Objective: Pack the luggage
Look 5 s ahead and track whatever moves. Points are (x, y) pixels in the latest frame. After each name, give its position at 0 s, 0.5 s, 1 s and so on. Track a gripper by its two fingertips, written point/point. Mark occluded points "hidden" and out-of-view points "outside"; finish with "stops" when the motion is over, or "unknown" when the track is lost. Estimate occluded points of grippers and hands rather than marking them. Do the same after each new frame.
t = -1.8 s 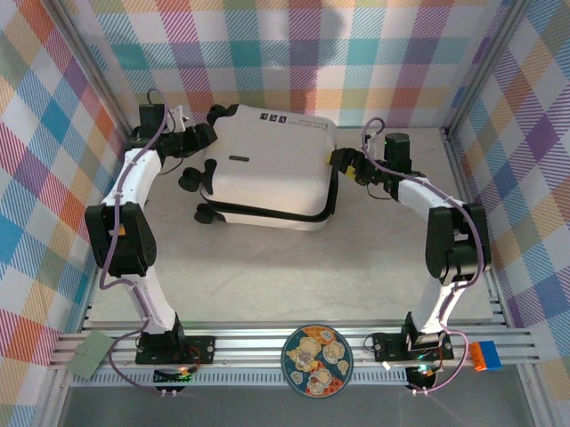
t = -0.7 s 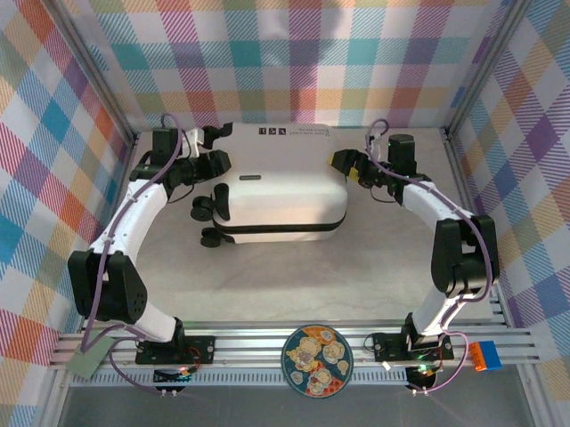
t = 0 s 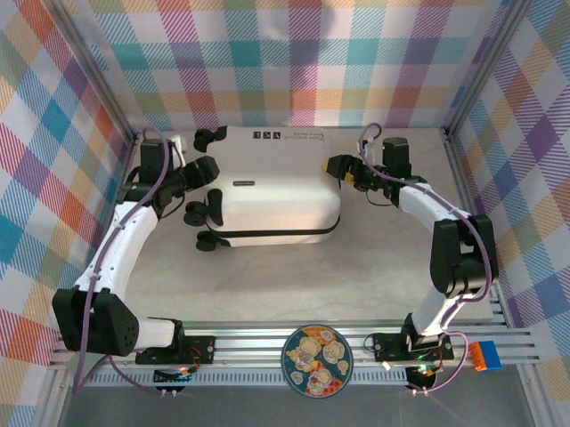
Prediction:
white hard-shell suitcase with black wheels: (268, 186) (268, 186) (268, 186) (268, 186) (268, 184) (267, 181) (272, 183) (277, 188) (284, 188) (278, 187) (274, 186)
robot's left gripper: (193, 176)/(214, 167) (163, 216)/(184, 201) (165, 242)/(181, 226) (195, 261)/(212, 248) (209, 257)/(228, 246) (198, 240)/(215, 228) (206, 213)/(221, 202) (210, 186)/(226, 178) (200, 196)/(218, 188) (186, 218)/(206, 209) (177, 224)/(198, 213)
robot's right gripper: (323, 167)/(338, 176) (332, 165)/(346, 173) (331, 120)/(345, 128) (316, 118)/(326, 125) (311, 126)/(317, 129) (323, 147)/(330, 147) (332, 193)/(345, 189) (316, 229)/(332, 222) (322, 224)/(343, 220) (312, 228)/(330, 224) (298, 220)/(313, 213)

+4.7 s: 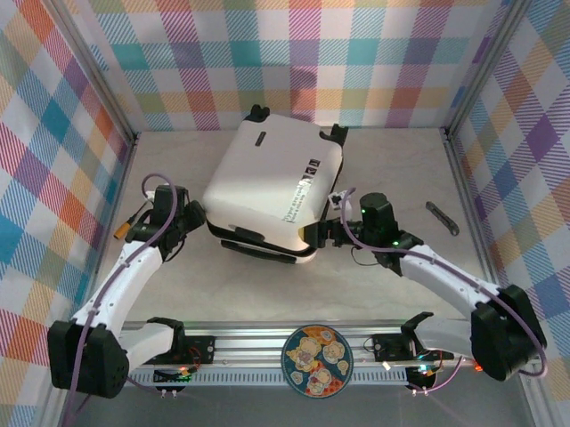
white hard-shell suitcase with black wheels: (276, 187) (273, 186) (270, 186) (268, 185) (268, 184) (273, 178) (280, 174) (281, 176) (274, 177) (266, 176) (260, 177)
robot's left gripper: (177, 222)/(197, 211) (180, 231)/(200, 221) (208, 260)/(226, 251) (227, 259)/(243, 250) (235, 251)/(245, 245) (240, 238)/(245, 235) (235, 226)/(239, 225) (207, 212)/(220, 205) (190, 200)/(205, 192) (194, 176)/(212, 169) (244, 173)/(264, 174)
robot's right gripper: (299, 232)/(315, 228) (324, 178)/(344, 174) (336, 137)/(355, 147) (332, 132)/(344, 147) (331, 135)/(339, 148) (338, 134)/(343, 146) (351, 145)/(355, 156) (349, 173)/(354, 180) (338, 197)/(350, 204) (324, 188)/(336, 192) (315, 190)/(333, 191)

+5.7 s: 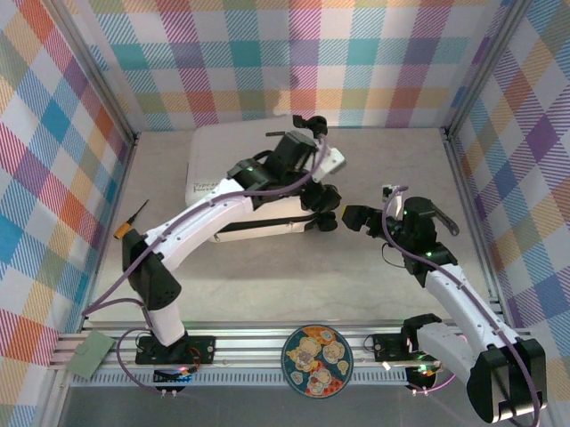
white hard-shell suitcase with black wheels: (255, 177) (255, 177) (255, 177) (254, 178) (254, 177) (252, 178) (250, 181) (248, 181) (248, 182) (249, 183) (244, 185)
robot's left gripper: (320, 175)/(336, 196) (334, 182)/(343, 206) (333, 183)/(338, 202) (330, 186)/(332, 197) (330, 181)/(334, 194) (329, 177)/(334, 190) (328, 177)/(334, 189) (327, 177)/(333, 190) (328, 177)/(334, 190) (330, 177)/(336, 190) (325, 170)/(332, 182)
robot's right gripper: (343, 209)/(363, 213) (346, 220)/(366, 224) (347, 225)/(366, 227) (347, 229)/(365, 230) (323, 249)/(338, 241) (300, 250)/(312, 243) (285, 234)/(296, 228) (298, 226)/(299, 226) (304, 226)/(304, 226) (310, 227)/(310, 227) (319, 220)/(319, 220)

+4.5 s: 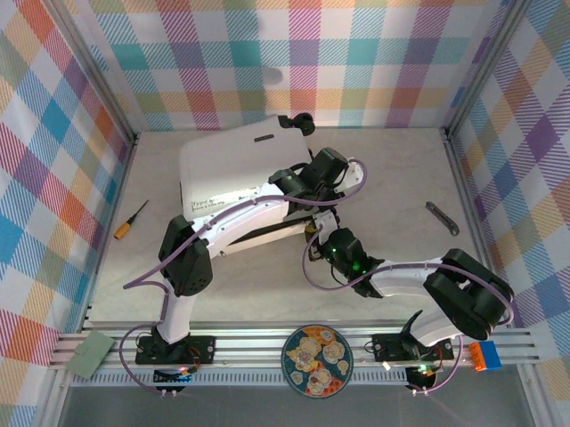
white hard-shell suitcase with black wheels: (249, 183) (244, 185) (240, 188) (238, 189) stops
robot's left gripper: (330, 177)/(336, 190) (325, 170)/(332, 182) (319, 175)/(326, 186) stops
robot's right gripper: (310, 227)/(310, 227) (318, 220)/(319, 220) (343, 212)/(343, 212) (313, 231)/(320, 226) (295, 229)/(303, 223) (302, 222)/(303, 221) (317, 214)/(317, 214) (305, 225)/(312, 222) (299, 226)/(306, 222) (303, 221)/(303, 220) (314, 218)/(314, 218)

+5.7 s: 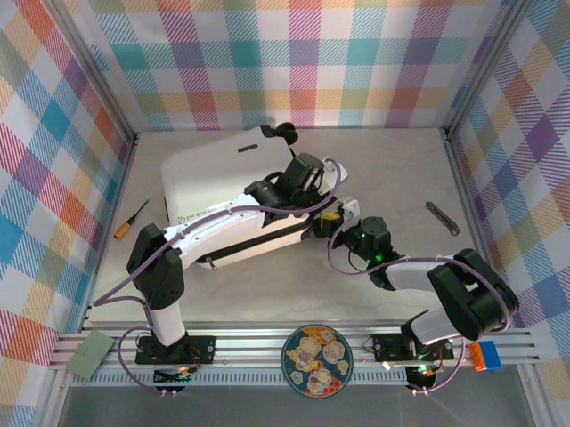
white hard-shell suitcase with black wheels: (237, 194) (239, 195) (244, 195) (250, 193) (253, 190) (255, 188) (255, 188) (255, 188) (255, 188) (256, 184) (258, 177)
robot's left gripper: (321, 181)/(330, 192) (324, 184)/(333, 194) (326, 185)/(335, 195) (330, 182)/(330, 182) (323, 179)/(323, 179) (227, 179)/(250, 184) (175, 211)/(199, 204) (180, 209)/(205, 199) (187, 205)/(211, 195) (189, 199)/(212, 189) (189, 183)/(209, 174)
robot's right gripper: (324, 215)/(324, 215) (324, 211)/(325, 211) (322, 207)/(323, 207) (329, 202)/(329, 202) (331, 190)/(331, 190) (342, 185)/(350, 185) (356, 166)/(372, 168) (337, 142)/(357, 143) (314, 154)/(330, 154) (311, 170)/(326, 169) (312, 195)/(326, 191)

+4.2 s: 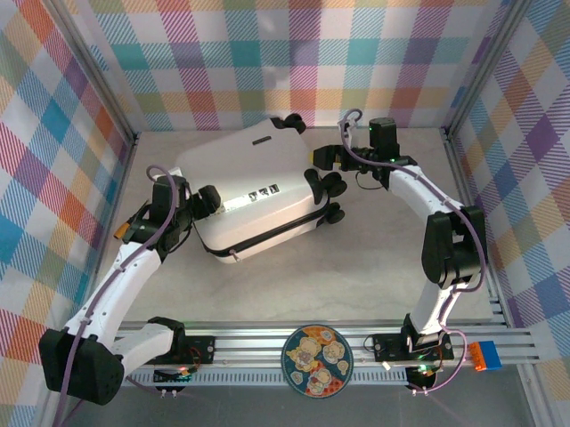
white hard-shell suitcase with black wheels: (256, 188) (257, 181) (259, 174) (262, 173) (262, 173) (263, 173) (268, 177) (275, 175) (277, 171) stops
robot's left gripper: (187, 204)/(211, 194) (189, 194)/(210, 184) (191, 177)/(211, 168) (193, 173)/(212, 165) (181, 179)/(202, 170) (194, 204)/(214, 195) (196, 194)/(217, 184) (197, 146)/(216, 136) (198, 149)/(219, 140) (245, 200)/(269, 197) (265, 222)/(292, 219)
robot's right gripper: (311, 157)/(326, 156) (314, 177)/(329, 175) (309, 203)/(322, 197) (320, 192)/(339, 190) (328, 171)/(349, 172) (317, 162)/(333, 165) (321, 184)/(328, 183) (278, 214)/(283, 212) (284, 216)/(294, 210) (306, 236)/(319, 230) (310, 243)/(324, 237)

